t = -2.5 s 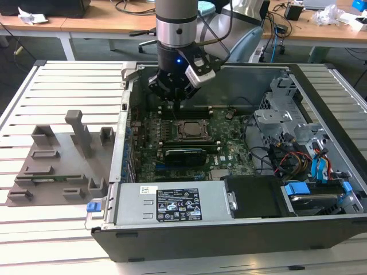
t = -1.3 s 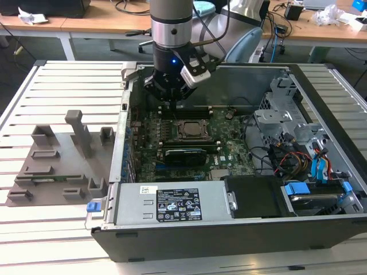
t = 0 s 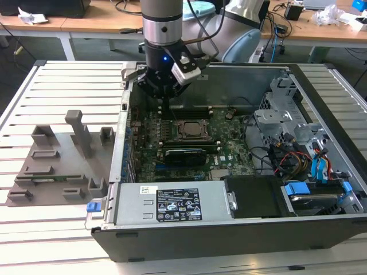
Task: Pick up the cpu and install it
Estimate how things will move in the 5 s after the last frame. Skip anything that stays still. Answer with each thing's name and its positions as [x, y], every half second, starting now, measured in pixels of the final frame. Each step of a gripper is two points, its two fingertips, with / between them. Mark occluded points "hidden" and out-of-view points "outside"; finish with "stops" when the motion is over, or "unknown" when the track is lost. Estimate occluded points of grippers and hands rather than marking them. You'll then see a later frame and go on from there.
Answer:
metal CPU socket lever: [173, 112] [173, 112] [173, 112] [173, 112] [173, 112] [174, 112] [176, 112] [178, 112] [182, 113] [189, 115] [189, 115]
gripper: [166, 110]/[166, 110] [165, 107]/[164, 107] [164, 105]/[164, 105] [165, 106]/[165, 106] [167, 106]/[167, 106] [169, 106]/[169, 106] [172, 106]/[172, 106] [174, 106]/[174, 106] [177, 106]/[177, 106] stops

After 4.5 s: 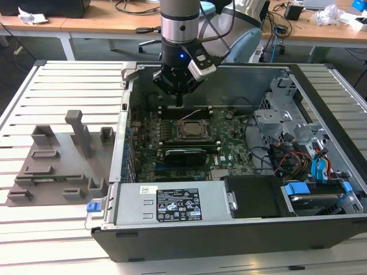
gripper: [179, 106]/[179, 106] [179, 108]/[179, 108] [179, 109]/[179, 109] [180, 110]/[180, 110] [183, 112]/[183, 112] [184, 113]/[183, 113] [184, 114]/[184, 114] [186, 115]/[186, 115] [187, 116]/[187, 116] [189, 117]/[189, 117] [192, 118]/[192, 118]

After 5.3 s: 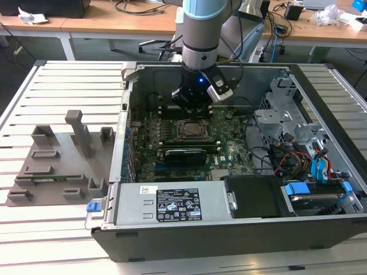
gripper: [193, 118]/[193, 118] [195, 119]/[194, 119] [196, 120]/[196, 120] [196, 121]/[196, 121] [196, 121]/[196, 121] [196, 120]/[196, 120] [196, 120]/[196, 120] [197, 121]/[197, 121] [198, 124]/[197, 124] [198, 123]/[198, 123] [199, 121]/[199, 121]

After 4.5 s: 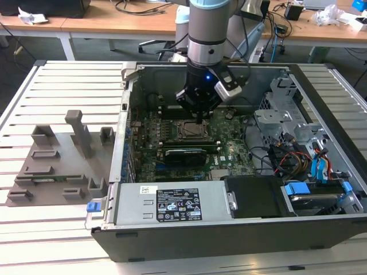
gripper: [198, 123]/[198, 123] [199, 121]/[199, 121] [199, 117]/[199, 117] [200, 116]/[199, 116] [200, 116]/[199, 116] [200, 116]/[199, 116] [200, 117]/[199, 117] [200, 120]/[200, 120] [201, 122]/[200, 122] stops

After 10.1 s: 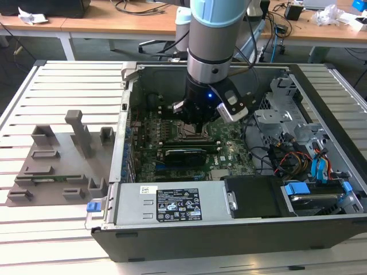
gripper: [198, 131]/[197, 131] [193, 135]/[193, 135] [189, 138]/[189, 138] [184, 139]/[183, 139] [180, 139]/[180, 139] [178, 140]/[178, 140] [177, 139]/[177, 139] [177, 139]/[177, 139] [177, 138]/[177, 138] [182, 137]/[181, 137] [187, 134]/[186, 134]

